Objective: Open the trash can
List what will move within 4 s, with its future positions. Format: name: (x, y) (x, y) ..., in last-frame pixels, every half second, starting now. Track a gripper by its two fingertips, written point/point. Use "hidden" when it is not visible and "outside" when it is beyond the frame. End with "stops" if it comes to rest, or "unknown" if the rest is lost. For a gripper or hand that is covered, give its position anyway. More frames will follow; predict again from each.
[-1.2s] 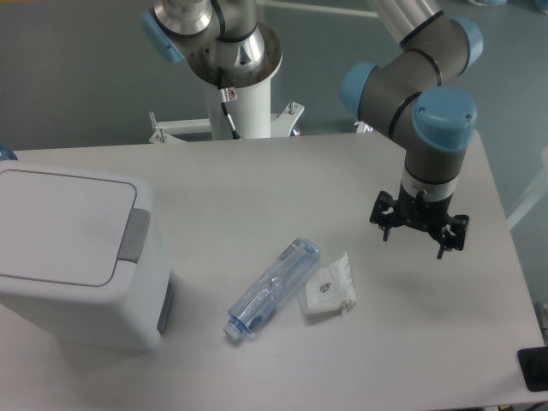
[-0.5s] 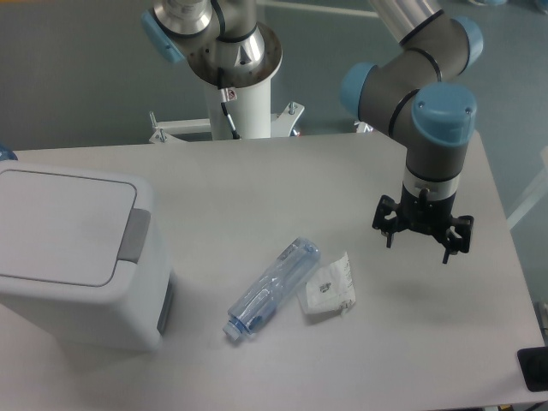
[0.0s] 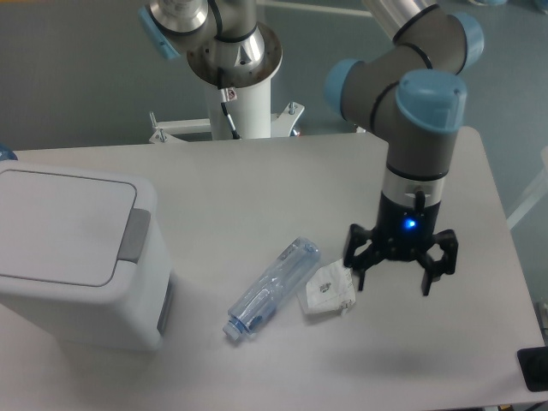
gripper: (420, 290)/(361, 286) (343, 301)/(277, 297) (266, 275)/(197, 267) (226, 258)/(160, 246) (199, 255)/(135, 241) (200, 254)/(136, 240) (227, 250)/(160, 239) (340, 255)/(276, 252) (428, 258)/(369, 253)

